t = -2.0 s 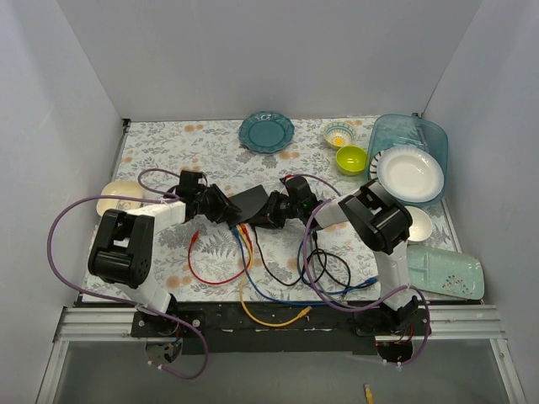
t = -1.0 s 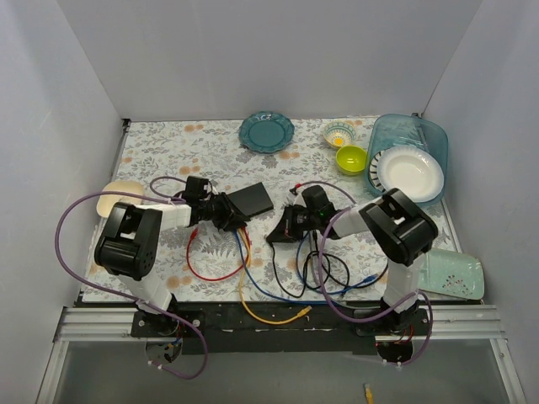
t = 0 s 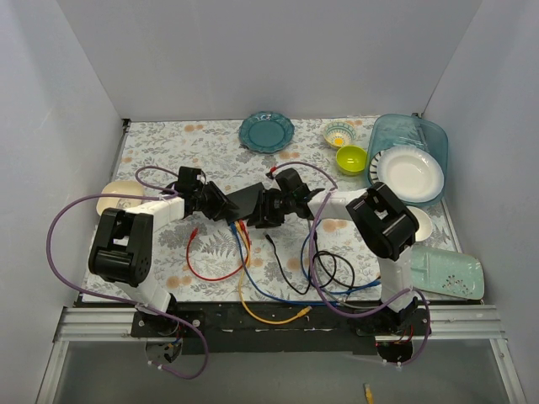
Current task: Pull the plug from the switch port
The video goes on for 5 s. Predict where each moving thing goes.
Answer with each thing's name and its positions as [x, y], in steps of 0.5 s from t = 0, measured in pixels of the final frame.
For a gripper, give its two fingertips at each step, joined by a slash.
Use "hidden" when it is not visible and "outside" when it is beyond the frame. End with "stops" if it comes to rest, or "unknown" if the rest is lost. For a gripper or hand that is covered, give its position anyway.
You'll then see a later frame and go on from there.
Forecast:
black cable: [323, 268] [323, 268] [323, 268] [324, 268] [327, 268] [339, 268] stops
red cable: [219, 257] [219, 257] [218, 256] [220, 262] [224, 272] [258, 266] [255, 263] stops
robot's left gripper: [232, 213]/[237, 207] [232, 213]/[236, 208] [231, 215]/[235, 210] [232, 216]/[236, 211] [235, 222]/[239, 218] stops
robot's right gripper: [248, 224]/[256, 226] [239, 220]/[246, 223] [239, 221]/[241, 222] [243, 229]/[244, 229] [250, 242]/[251, 242] [295, 232]/[296, 232] [254, 221]/[265, 221] [241, 234]/[250, 235] [238, 233]/[243, 235] [239, 228]/[243, 231] [238, 227]/[240, 228]

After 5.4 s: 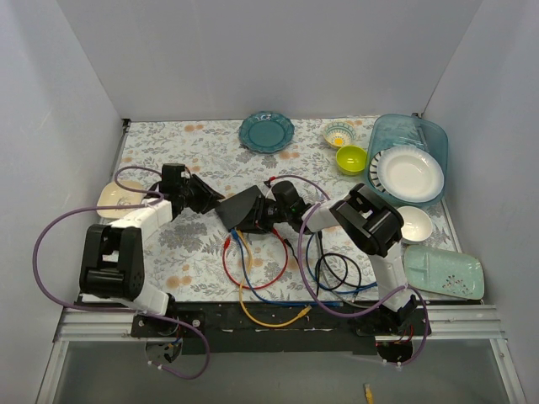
robot's left gripper: [220, 203]/[224, 197] [225, 204]/[229, 199] [227, 208]/[230, 204] [228, 210]/[231, 206] [226, 221]/[229, 217] [213, 201]/[217, 195] [217, 212]/[220, 207] [218, 214]/[221, 208] [228, 211]/[231, 206] [234, 221]/[236, 217] [234, 221]/[237, 217]
robot's right gripper: [238, 227]/[241, 229] [238, 227]/[242, 230] [235, 225]/[239, 227] [235, 226]/[236, 227] [235, 227]/[235, 227] [240, 232]/[244, 235] [237, 231]/[242, 234] [239, 235]/[243, 237] [240, 238]/[244, 240] stops

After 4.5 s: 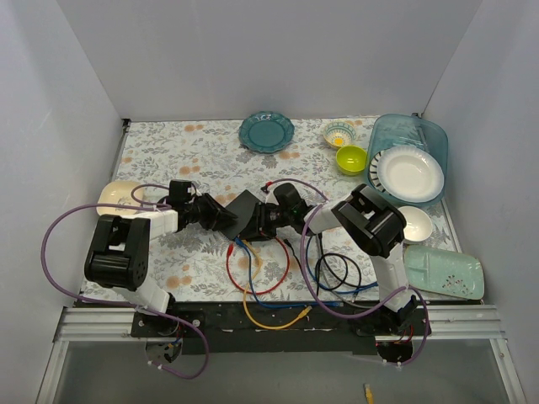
red cable: [258, 268] [258, 268] [258, 268] [270, 254] stops
yellow cable: [259, 295] [258, 294] [266, 300] [280, 290] [276, 287] stops
robot's left gripper: [234, 221]/[236, 217] [234, 221]/[237, 217] [235, 221]/[238, 217] [235, 221]/[237, 217] [231, 216]/[234, 212] [229, 217]/[232, 213] [229, 218]/[233, 213] [230, 219]/[233, 214] [230, 219]/[233, 214] [229, 227]/[232, 222] [234, 234]/[236, 229]
robot's right gripper: [240, 238]/[243, 239] [241, 239]/[241, 239] [248, 250]/[248, 250] [293, 228]/[296, 229] [242, 226]/[249, 225] [239, 239]/[246, 239] [230, 240]/[236, 242] [234, 239]/[238, 241] stops

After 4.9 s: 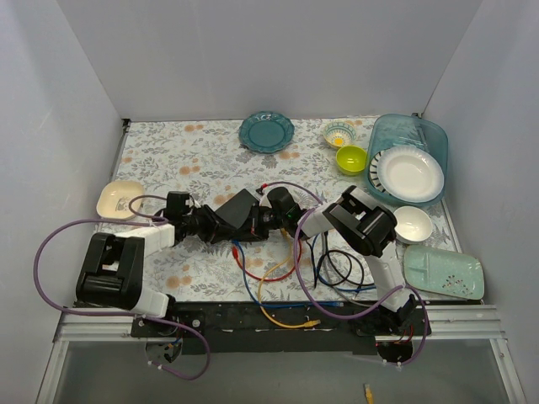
black cable: [341, 266] [341, 266] [341, 266] [341, 266] [341, 266] [341, 266] [342, 265] [349, 263] [358, 259] stops
red cable: [269, 257] [269, 257] [269, 257] [269, 257] [269, 257] [269, 257] [285, 243] [306, 219] [331, 209] stops
yellow cable: [276, 287] [276, 287] [276, 287] [276, 287] [276, 287] [276, 287] [284, 286] [293, 282] [303, 274] stops
blue cable: [271, 289] [276, 294] [279, 285] [275, 284] [275, 284] [275, 284] [285, 284] [294, 281] [300, 276] [285, 277] [285, 277]
blue curled cable: [335, 262] [335, 262] [335, 262] [335, 262] [335, 262] [335, 262] [335, 262] [340, 261] [352, 259] stops
robot's left gripper: [233, 234]/[236, 229] [232, 236]/[236, 231] [230, 217]/[234, 212] [221, 217]/[226, 210] [209, 230]/[213, 221] [201, 242]/[205, 232] [201, 247]/[205, 237] [204, 247]/[209, 237] [194, 233]/[201, 219] [199, 236]/[205, 224] [205, 232]/[209, 225]
robot's right gripper: [234, 239]/[234, 239] [246, 250]/[246, 250] [276, 235]/[282, 235] [252, 251]/[258, 245] [248, 285]/[252, 279] [230, 278]/[232, 274] [250, 273]/[250, 273] [304, 238]/[304, 238] [310, 214]/[313, 215] [277, 195]/[277, 195] [260, 201]/[260, 201]

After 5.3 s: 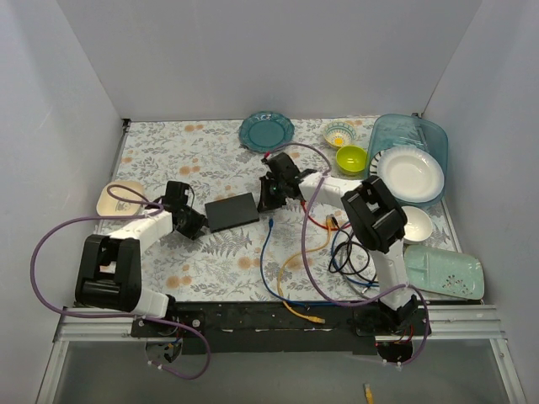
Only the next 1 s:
black network switch: [232, 212] [237, 225] [241, 236]
robot's left gripper: [204, 233]/[208, 226] [208, 247]/[212, 241] [186, 225]/[201, 208]
robot's right gripper: [258, 212]/[258, 212] [267, 249]/[267, 249] [288, 233]/[298, 232]

